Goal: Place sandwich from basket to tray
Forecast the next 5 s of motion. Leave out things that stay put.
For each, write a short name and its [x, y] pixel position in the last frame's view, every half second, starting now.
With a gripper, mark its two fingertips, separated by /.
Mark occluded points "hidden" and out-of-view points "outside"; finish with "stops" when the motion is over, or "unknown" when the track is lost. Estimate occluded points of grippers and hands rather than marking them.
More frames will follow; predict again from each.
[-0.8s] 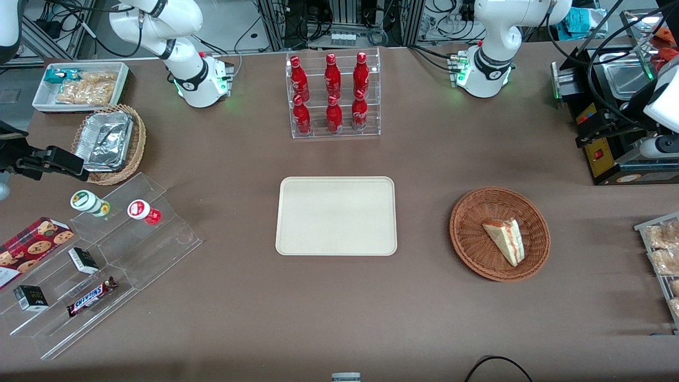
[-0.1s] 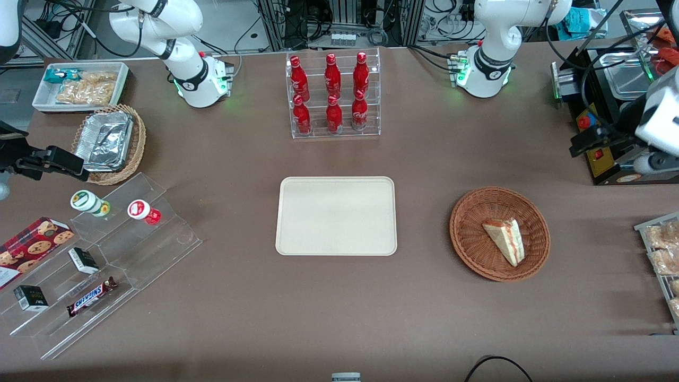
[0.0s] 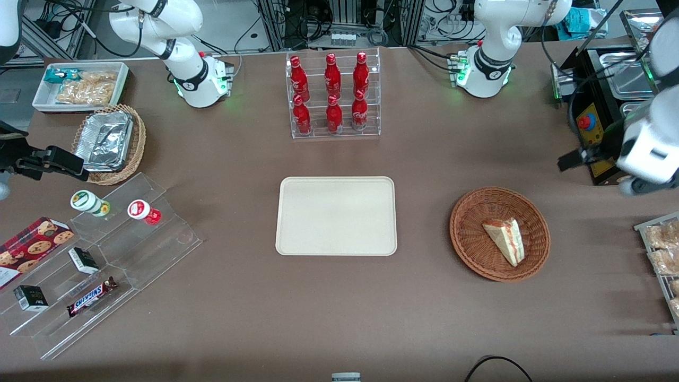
triangular sandwich: [506, 240] [506, 240] [506, 240] [493, 240] [479, 241] [434, 231] [369, 215] [342, 210] stops
gripper: [562, 167]/[600, 155] [521, 217]/[550, 200] [507, 238]/[530, 218] [499, 237]/[519, 220] [496, 239]/[506, 231] [431, 219]/[440, 216] [354, 199]/[363, 198] [338, 202]/[347, 201] [337, 202]/[345, 202] [331, 200]/[353, 200] [394, 177]/[431, 175]

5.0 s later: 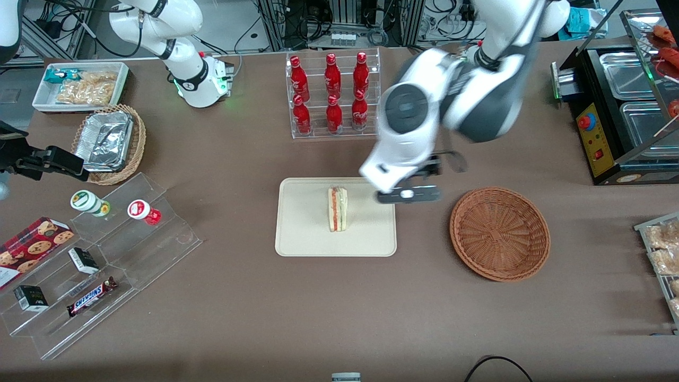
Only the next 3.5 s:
gripper: [386, 179]/[422, 177] [481, 162]/[521, 159] [543, 145]/[584, 142] [577, 134]/[620, 131] [592, 138]/[636, 135] [584, 146]/[627, 145] stops

